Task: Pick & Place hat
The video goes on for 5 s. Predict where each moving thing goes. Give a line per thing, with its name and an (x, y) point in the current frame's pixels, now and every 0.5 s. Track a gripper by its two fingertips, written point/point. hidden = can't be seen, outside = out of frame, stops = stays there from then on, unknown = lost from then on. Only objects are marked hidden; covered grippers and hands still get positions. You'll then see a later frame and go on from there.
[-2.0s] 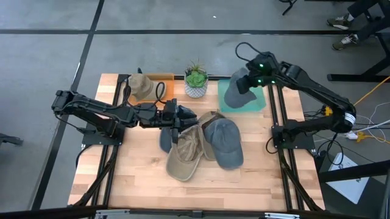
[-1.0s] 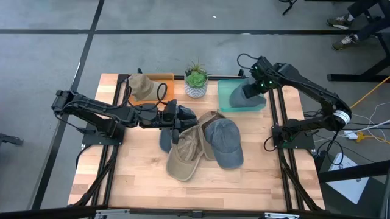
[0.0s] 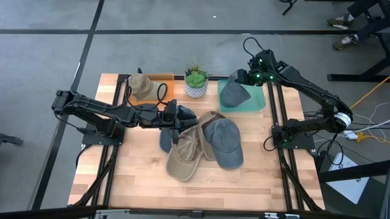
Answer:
blue baseball cap: (235, 91) (237, 93) (243, 94) (246, 94) stops
robot's left gripper: (196, 117)/(197, 123) (196, 118)/(197, 124) (196, 118)/(197, 124) (196, 118)/(197, 124) (196, 118)/(197, 124) (196, 118)/(197, 124) (195, 120)/(196, 125) (194, 124)/(195, 130) (194, 126)/(194, 131) (189, 133)/(190, 139) (188, 140)/(187, 146)
robot's right gripper: (236, 81)/(237, 81) (244, 88)/(245, 88) (255, 88)/(256, 88) (258, 88)/(260, 88) (256, 88)/(264, 87) (249, 98)/(254, 95) (235, 112)/(238, 105) (239, 150)/(239, 143) (244, 166)/(246, 160) (231, 176)/(235, 175) (230, 177)/(235, 175)

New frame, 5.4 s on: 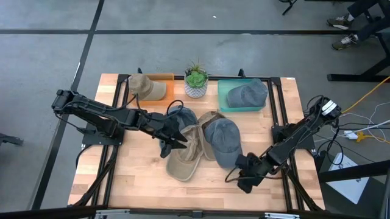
robot's left gripper: (187, 142)/(187, 147) (185, 142)/(184, 147) (183, 141)/(183, 146) (183, 141)/(183, 146) (184, 140)/(184, 145) (184, 140)/(184, 145) (185, 132)/(186, 137) (185, 127)/(186, 133) (184, 123)/(186, 129) stops
robot's right gripper: (237, 180)/(239, 174) (242, 166)/(242, 160) (238, 166)/(238, 159) (234, 158)/(236, 151) (223, 138)/(226, 131) (222, 129)/(226, 119) (220, 130)/(222, 116) (220, 130)/(222, 118) (221, 125)/(221, 121) (222, 124)/(223, 122) (222, 129)/(223, 119)

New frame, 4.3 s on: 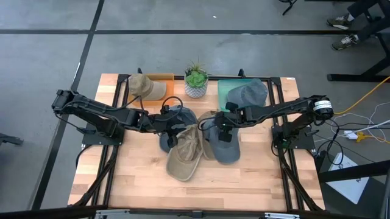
blue baseball cap: (222, 139) (222, 139) (222, 139) (222, 138) (223, 138) (223, 138) (224, 137) (224, 137) (224, 137) (224, 136) (223, 125)
robot's left gripper: (184, 123)/(186, 129) (184, 122)/(186, 128) (184, 121)/(186, 127) (184, 120)/(186, 126) (184, 120)/(186, 126) (184, 120)/(186, 126) (184, 120)/(186, 126) (184, 120)/(186, 126) (184, 120)/(186, 126) (185, 120)/(187, 125) (193, 115)/(194, 121)
robot's right gripper: (220, 122)/(221, 122) (223, 127)/(223, 120) (221, 132)/(222, 121) (222, 128)/(222, 127) (224, 126)/(224, 125) (229, 122)/(229, 120) (235, 129)/(238, 121) (233, 134)/(238, 123) (235, 131)/(236, 130) (236, 130)/(236, 130) (230, 118)/(230, 118)

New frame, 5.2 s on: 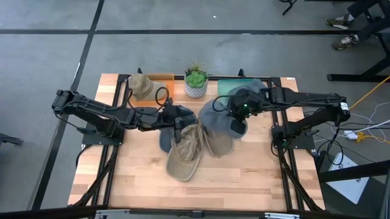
blue baseball cap: (222, 119) (217, 117) (216, 117) (215, 118) (215, 119) (213, 120) (205, 123) (198, 116) (192, 121) (186, 129) (180, 138)
robot's left gripper: (194, 113)/(196, 119) (199, 107)/(202, 116) (203, 100)/(208, 111) (207, 106)/(209, 115) (208, 110)/(209, 115) (207, 117)/(207, 118) (203, 115)/(203, 115) (198, 110)/(198, 110) (187, 118)/(186, 118) (181, 126)/(181, 126) (182, 133)/(182, 133)
robot's right gripper: (228, 115)/(228, 114) (224, 113)/(224, 112) (223, 113)/(223, 112) (220, 111)/(220, 111) (220, 111)/(220, 111) (220, 111)/(220, 111) (219, 118)/(220, 114) (222, 125)/(223, 117) (222, 126)/(223, 119) (202, 115)/(201, 106) (189, 127)/(185, 118)

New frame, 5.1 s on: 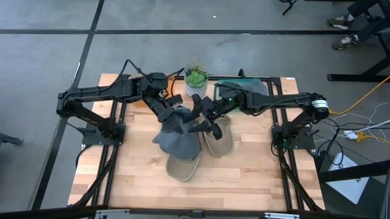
blue baseball cap: (179, 139) (184, 142) (190, 145) (205, 136) (221, 127) (236, 106) (242, 91) (242, 91) (241, 91) stops
robot's left gripper: (182, 133)/(182, 133) (183, 135)/(183, 135) (183, 134)/(183, 135) (185, 131)/(185, 133) (187, 129)/(186, 131) (188, 126)/(189, 128) (192, 120)/(192, 122) (193, 115)/(194, 118) (194, 113)/(195, 116) stops
robot's right gripper: (188, 131)/(184, 122) (190, 137)/(186, 133) (194, 139)/(194, 139) (206, 133)/(206, 133) (220, 120)/(220, 120) (234, 96)/(234, 96) (246, 78)/(246, 78) (247, 76)/(248, 76) (247, 76)/(247, 76) (246, 79)/(246, 79) (251, 75)/(252, 75)

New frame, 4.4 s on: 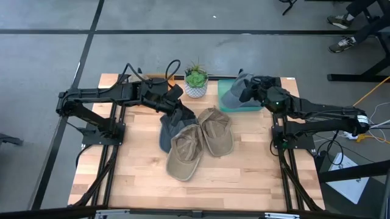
robot's right gripper: (245, 79)/(245, 79) (251, 76)/(251, 76) (249, 74)/(249, 74) (241, 76)/(241, 76) (242, 81)/(242, 81) (245, 88)/(245, 88) (248, 90)/(249, 90) (247, 93)/(247, 93) (243, 94)/(247, 93) (253, 86)/(258, 85) (242, 101)/(243, 97)

